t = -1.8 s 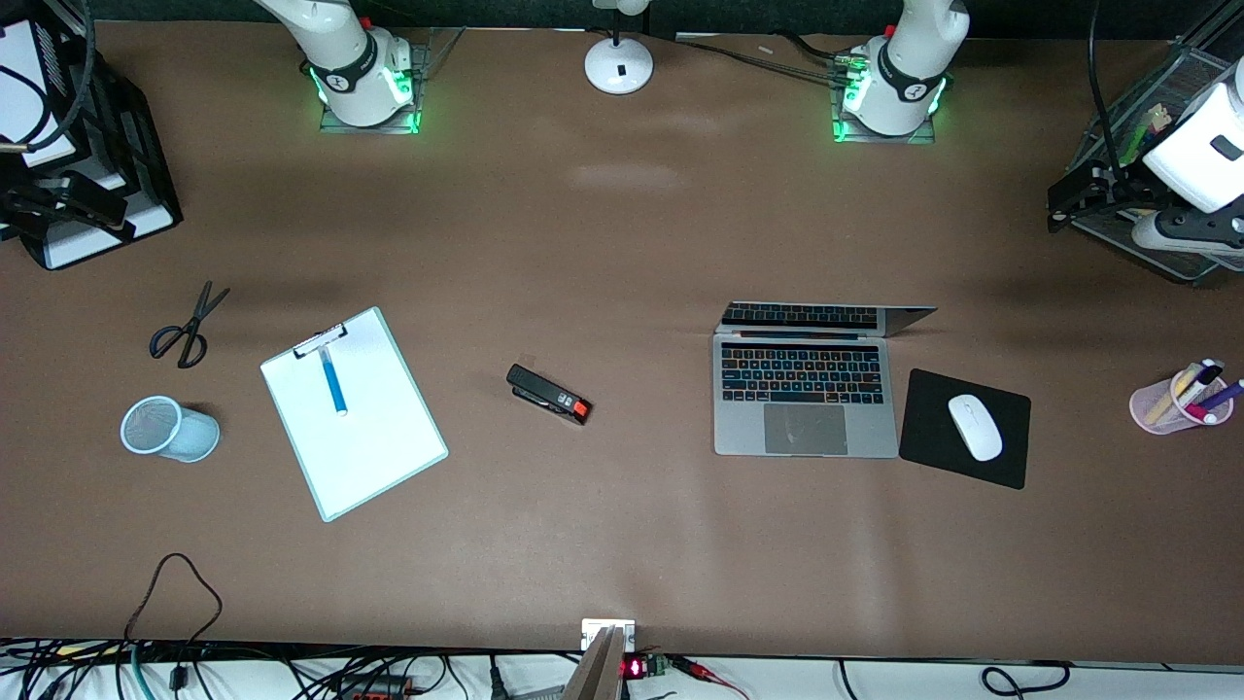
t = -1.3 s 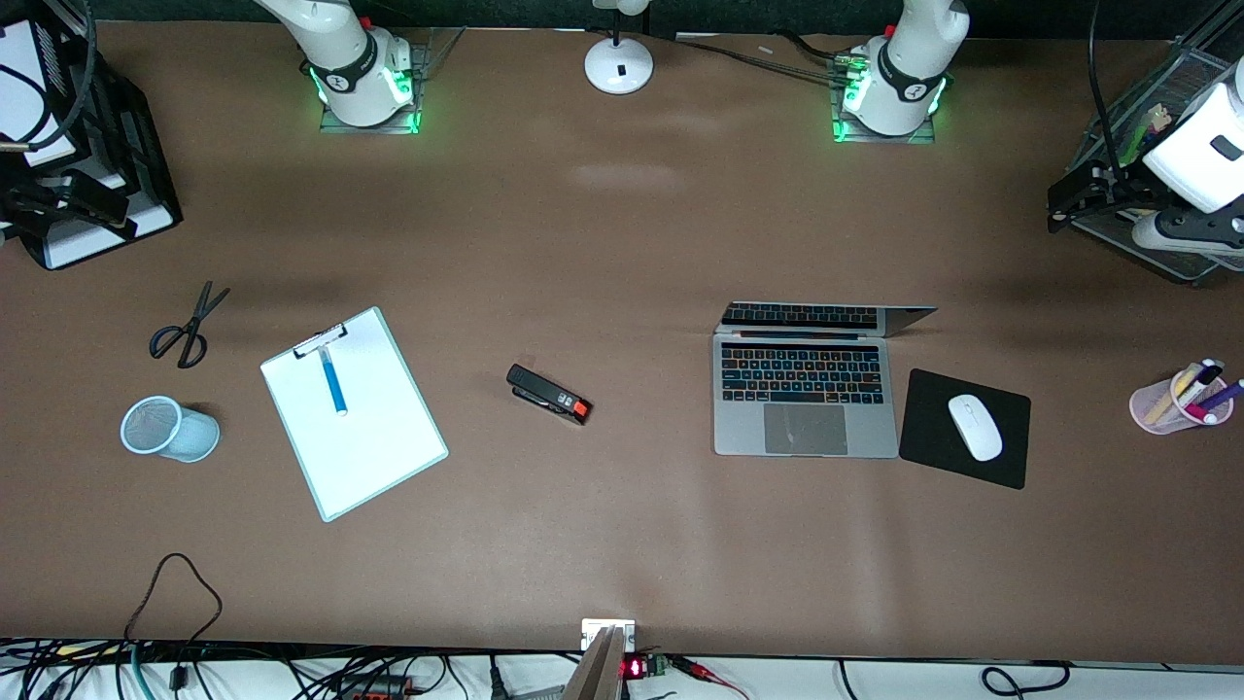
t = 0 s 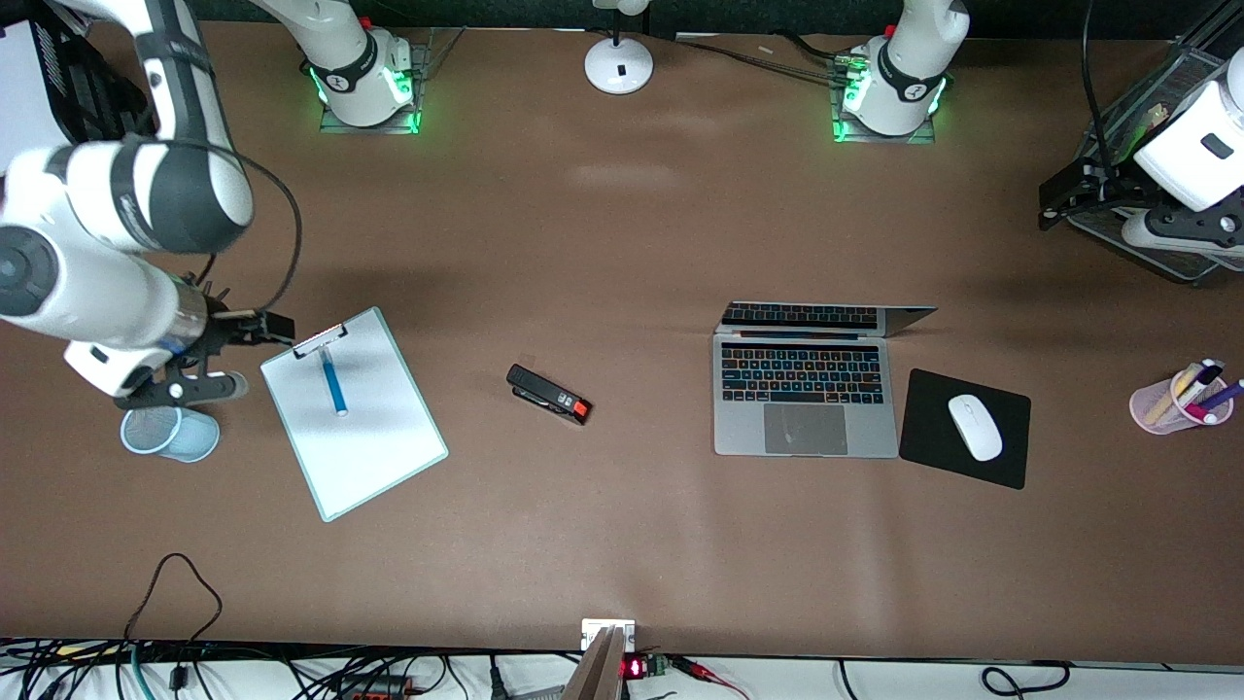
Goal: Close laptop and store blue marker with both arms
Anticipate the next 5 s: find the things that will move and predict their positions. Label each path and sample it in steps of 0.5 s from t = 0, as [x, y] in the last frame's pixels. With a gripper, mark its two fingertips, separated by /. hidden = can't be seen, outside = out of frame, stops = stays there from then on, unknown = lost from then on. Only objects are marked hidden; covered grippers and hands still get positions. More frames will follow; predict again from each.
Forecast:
robot's left gripper: [1042, 224]/[1125, 233] [1035, 232]/[1116, 240] [1032, 237]/[1105, 245] [1039, 237]/[1083, 242] [1051, 240]/[1051, 240] [981, 231]/[982, 231] [896, 231]/[897, 231] [836, 250]/[837, 250] [826, 258]/[827, 258] [818, 275]/[819, 275] [826, 302]/[827, 302]
robot's right gripper: [219, 349]/[285, 341] [251, 380]/[312, 366] [259, 393]/[317, 375] [257, 399]/[313, 379] [272, 407]/[324, 386] [288, 410]/[336, 391] [302, 410]/[340, 396] [317, 408]/[347, 396] [322, 408]/[347, 398] stops

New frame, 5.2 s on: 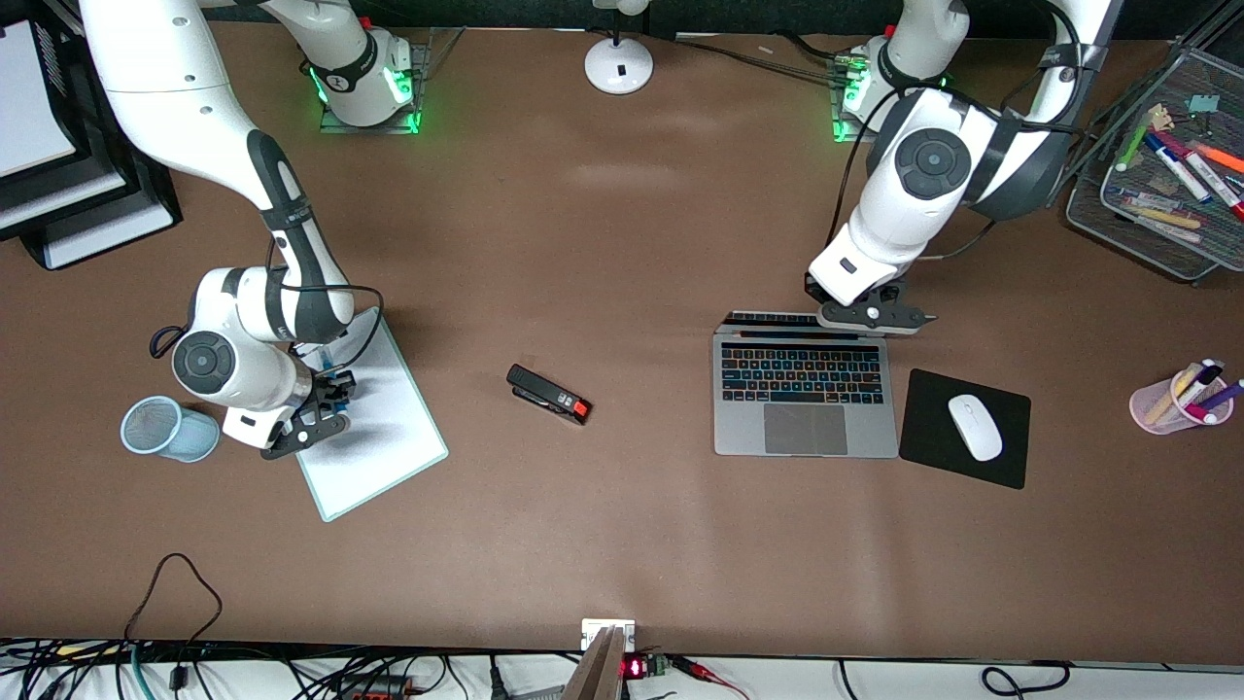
blue marker: [332, 379] [332, 379] [329, 381] [301, 396] [236, 424] [185, 429] [159, 418] [159, 410] [154, 414] [154, 417] [155, 423]
robot's left gripper: [833, 310]/[833, 310] [839, 332]/[840, 332] [843, 364]/[844, 364] [831, 396]/[832, 396] [826, 427]/[827, 427] [816, 447]/[816, 447] [805, 452]/[805, 452] [825, 453]/[826, 453] [868, 378]/[870, 378] [897, 294]/[917, 297] [917, 255]/[987, 266]
robot's right gripper: [328, 407]/[344, 400] [330, 406]/[342, 401] [331, 408]/[340, 404] [301, 430]/[311, 424] [247, 440]/[256, 431] [203, 439]/[211, 429] [171, 426]/[178, 415] [167, 406]/[172, 395] [139, 420]/[145, 409] [154, 419]/[159, 408] [149, 429]/[154, 418]

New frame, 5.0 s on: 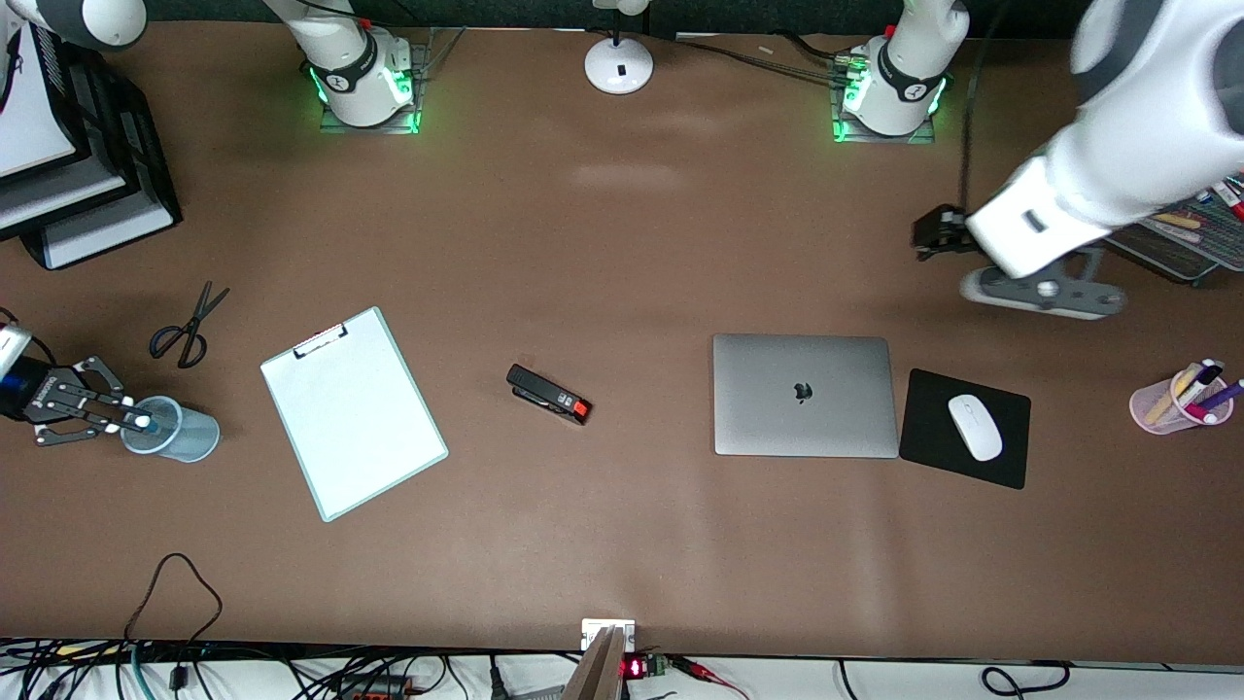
robot's left gripper: [922, 254]/[994, 266] [1027, 221]/[1105, 233] [1020, 231]/[1097, 242] stops
robot's right gripper: [150, 429]/[156, 419] [157, 435]/[162, 425] [159, 432]/[165, 422] [164, 429]/[169, 419] [154, 438]/[171, 405] [90, 428]/[117, 370] [53, 414]/[80, 350] [72, 403]/[104, 338] [107, 389]/[160, 334] [141, 345]/[204, 324] [91, 300]/[167, 295]

